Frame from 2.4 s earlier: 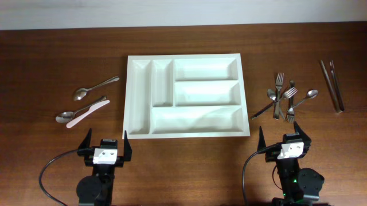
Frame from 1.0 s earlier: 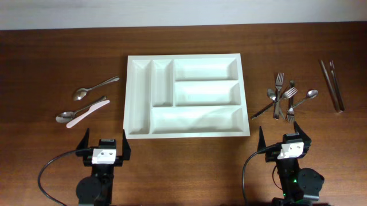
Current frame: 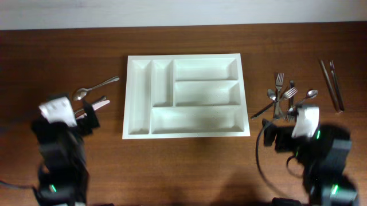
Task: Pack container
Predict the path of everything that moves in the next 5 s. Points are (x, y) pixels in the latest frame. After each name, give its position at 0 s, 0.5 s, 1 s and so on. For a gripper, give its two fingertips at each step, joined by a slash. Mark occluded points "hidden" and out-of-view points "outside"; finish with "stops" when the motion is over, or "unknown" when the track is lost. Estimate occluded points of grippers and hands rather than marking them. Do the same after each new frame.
metal tongs: (334, 86) hidden (334, 86) (334, 86) (334, 86) (333, 86) (337, 86) (343, 82) (300, 76) (244, 70) (201, 65)
robot's left gripper: (49, 112)/(85, 103) (30, 98)/(61, 86) (45, 110)/(73, 98) stops
robot's right gripper: (263, 122)/(294, 119) (276, 81)/(307, 79) (324, 83)/(352, 90) (332, 92)/(354, 97) (336, 90)/(357, 95) (330, 93)/(350, 97) (333, 96)/(341, 98) (336, 96)/(338, 97) (330, 43)/(332, 43) (217, 58)/(218, 57) (215, 69)/(215, 68)

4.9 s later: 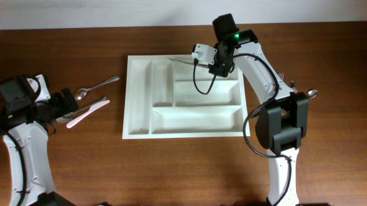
metal tongs: (200, 65) (205, 64) (187, 63) (168, 69) (154, 79) (149, 81) (144, 85) (140, 90) (141, 97) stops
robot's right gripper: (212, 68)/(212, 67) (217, 69)/(217, 67) (199, 67)/(200, 66) (168, 82)/(169, 81) (159, 88)/(160, 88) (141, 92)/(143, 92) (143, 98)/(144, 98) (137, 101)/(143, 102) (137, 102)/(147, 101) (238, 60)/(251, 62) (285, 72)/(297, 78)

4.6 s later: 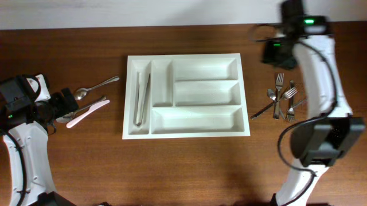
metal fork: (275, 102) (275, 102) (275, 102) (275, 102) (273, 102) (274, 102) (273, 95) (258, 87) (229, 85) (219, 87) (215, 87)
robot's right gripper: (263, 61)/(276, 64) (283, 75)/(295, 80) (275, 101)/(282, 104) (271, 102)/(276, 107) (266, 103)/(271, 108) (271, 107)/(271, 107) (273, 105)/(273, 106) (260, 87)/(260, 87) (227, 90)/(227, 90) (221, 90)/(221, 90) (215, 88)/(215, 88)

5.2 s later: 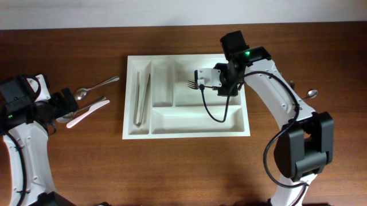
metal fork: (214, 88) (211, 89) (208, 91) (205, 93) stops
metal fork: (291, 102) (291, 102) (291, 102) (291, 102) (291, 102) (291, 101) (293, 98) (295, 96) (279, 80) (231, 75) (211, 90)
robot's right gripper: (214, 89)/(214, 89) (210, 93)/(211, 86) (226, 71)/(235, 68) (289, 71)/(304, 77) (285, 94)/(300, 100) (283, 95)/(295, 99) (290, 98)/(291, 99) (290, 100)/(291, 100) (293, 75)/(294, 75) (212, 71)/(212, 71) (204, 88)/(204, 88)

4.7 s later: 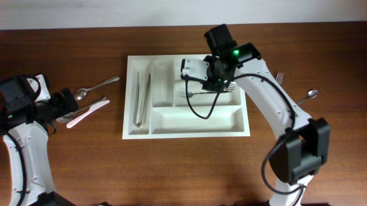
metal fork: (210, 82) (211, 95) (212, 104) stops
metal fork: (276, 95) (276, 95) (276, 95) (276, 95) (276, 95) (276, 95) (276, 95) (278, 95) (279, 94) (253, 84) (225, 83)
robot's right gripper: (202, 81)/(202, 81) (205, 94)/(205, 92) (222, 73)/(231, 65) (301, 79)/(312, 90) (276, 84)/(291, 89) (279, 87)/(289, 90) (274, 94)/(283, 97) (277, 95)/(280, 96) (278, 98)/(278, 98) (265, 70)/(265, 70) (213, 81)/(213, 81)

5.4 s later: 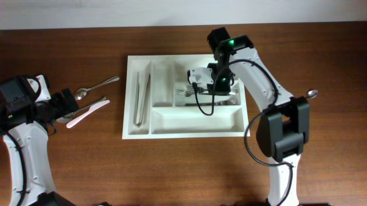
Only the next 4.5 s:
metal fork: (212, 90) (210, 97) stops
small metal spoon: (304, 100) (304, 100) (304, 100) (304, 100) (304, 100) (304, 100) (303, 100) (299, 98) (297, 94) (294, 92)
robot's right gripper: (210, 91)/(210, 91) (208, 93)/(209, 84) (268, 57)/(282, 60) (298, 81)/(308, 91) (311, 85)/(325, 98) (306, 88)/(317, 98) (308, 90)/(314, 95) (310, 92)/(310, 92) (309, 90)/(309, 90) (308, 88)/(308, 88)

